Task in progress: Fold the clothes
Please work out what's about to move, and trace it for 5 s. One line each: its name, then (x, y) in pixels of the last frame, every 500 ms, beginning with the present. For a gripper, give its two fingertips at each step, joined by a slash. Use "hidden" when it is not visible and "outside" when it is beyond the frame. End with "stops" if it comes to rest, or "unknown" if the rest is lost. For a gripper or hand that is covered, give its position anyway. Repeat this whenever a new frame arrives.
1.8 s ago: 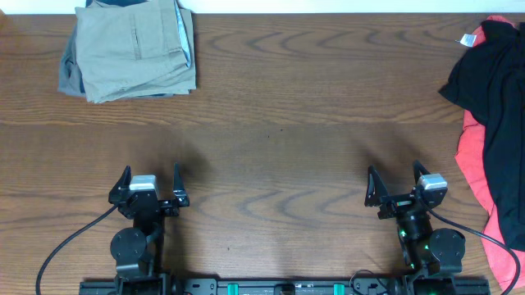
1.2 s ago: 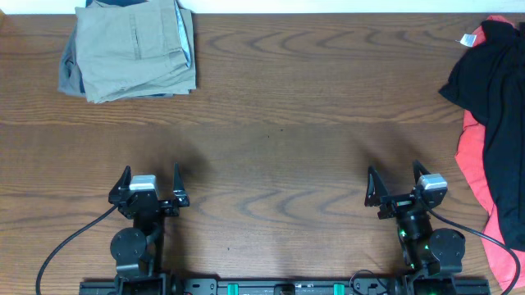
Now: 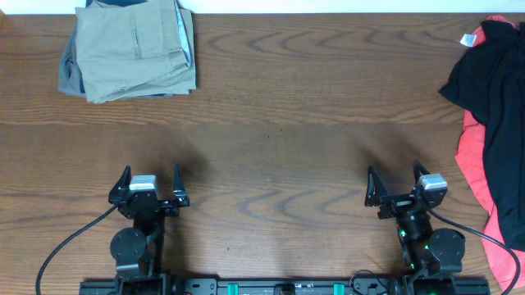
robot's right gripper: (372, 168)/(413, 162) (372, 168)/(413, 163) (363, 172)/(397, 164) (370, 181)/(392, 157) (389, 116)/(431, 106) (435, 34)/(488, 40) (493, 58)/outside (481, 95)/(518, 104) (450, 97)/(483, 99) (453, 102)/(473, 101) (473, 104)/(473, 104)

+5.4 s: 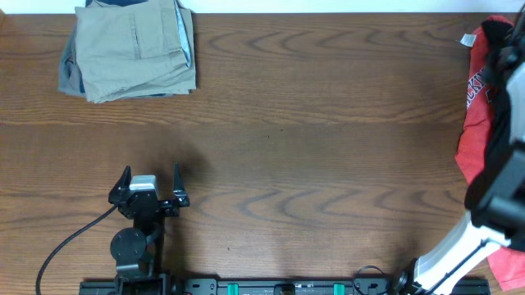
black t-shirt: (509, 127) (510, 147) (434, 140) (357, 132) (281, 124) stops
robot's right gripper: (508, 76)/(508, 76) outside outside (237, 72)/(241, 70) (248, 103)/(290, 88) (296, 137)/(341, 130) (301, 166)/(325, 165) (308, 177)/(324, 179) (304, 178)/(321, 182) stops

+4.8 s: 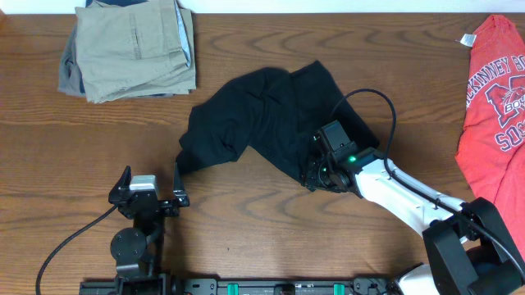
robot's right gripper: (302, 178)/(318, 182) (303, 179)/(318, 183) (305, 180)/(316, 183) (311, 182)/(311, 182) (329, 174)/(329, 174) (374, 185)/(374, 185) (375, 174)/(395, 182) (326, 167)/(356, 176) (316, 179)/(342, 188) (320, 184)/(336, 189) (324, 184)/(324, 184)

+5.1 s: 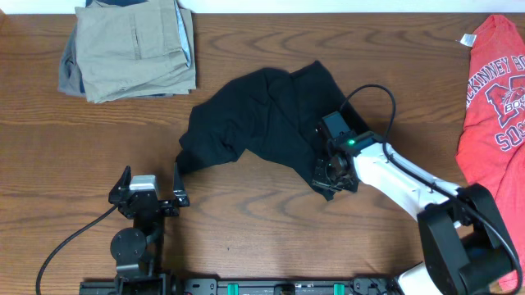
black t-shirt: (282, 125) (276, 122) (281, 144) (290, 153) stops
robot's left gripper: (130, 169)/(175, 167) (130, 169)/(175, 167) (130, 169)/(175, 167) (130, 169)/(175, 167) (178, 166)/(215, 183) (193, 161)/(227, 192) (174, 179)/(210, 176) (172, 186)/(206, 178) (190, 191)/(217, 187) (198, 184)/(222, 182) (214, 186)/(215, 186)
robot's right gripper: (325, 184)/(325, 184) (328, 165)/(328, 165) (366, 180)/(366, 180) (382, 188)/(382, 188) (384, 188)/(384, 188) (384, 187)/(384, 187) (384, 187)/(384, 187) (377, 181)/(377, 181) (368, 176)/(368, 176) stops

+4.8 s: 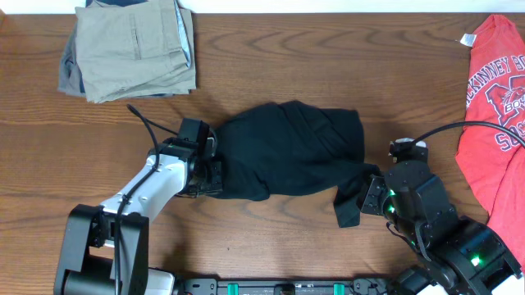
black t-shirt: (290, 156) (290, 154) (285, 167) (254, 203) (255, 211) (274, 177) (293, 152) (302, 152) stops
robot's left gripper: (213, 184)/(218, 184) (204, 178)/(205, 178) (174, 191)/(175, 191) (129, 206)/(130, 206) (83, 239)/(85, 239) (101, 155)/(102, 154) (174, 56)/(202, 51) (149, 93)/(195, 84) (129, 118)/(180, 107) (191, 109)/(192, 109) (226, 111)/(227, 111)
robot's right gripper: (367, 174)/(367, 174) (367, 173)/(367, 173) (372, 168)/(372, 168) (413, 161)/(413, 161) (448, 161)/(448, 161) (469, 137)/(469, 137) (422, 47)/(451, 63) (412, 75)/(459, 95) (398, 97)/(444, 116) (391, 109)/(391, 109) (353, 115)/(353, 115)

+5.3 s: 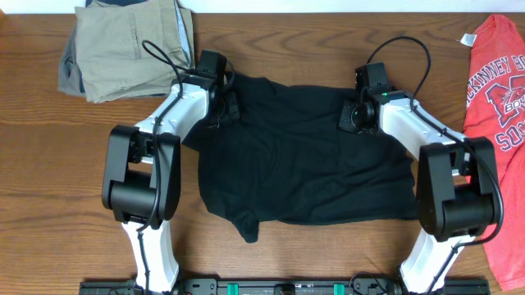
black t-shirt: (302, 152) (296, 148) (289, 145) stops
robot's left gripper: (231, 116)/(231, 116) (222, 114)/(222, 114) (198, 112)/(199, 112) (178, 84)/(195, 78) (196, 92)/(231, 82) (209, 90)/(238, 85) (217, 91)/(237, 88) (227, 90)/(228, 90) (219, 77)/(220, 77) stops
robot's right gripper: (349, 124)/(349, 124) (361, 119)/(361, 119) (378, 107)/(378, 107) (392, 74)/(414, 84) (350, 75)/(384, 87) (344, 88)/(378, 97) (343, 104)/(376, 114) (343, 104)/(376, 113) (369, 88)/(402, 102) (376, 74)/(410, 83) (376, 83)/(410, 88)

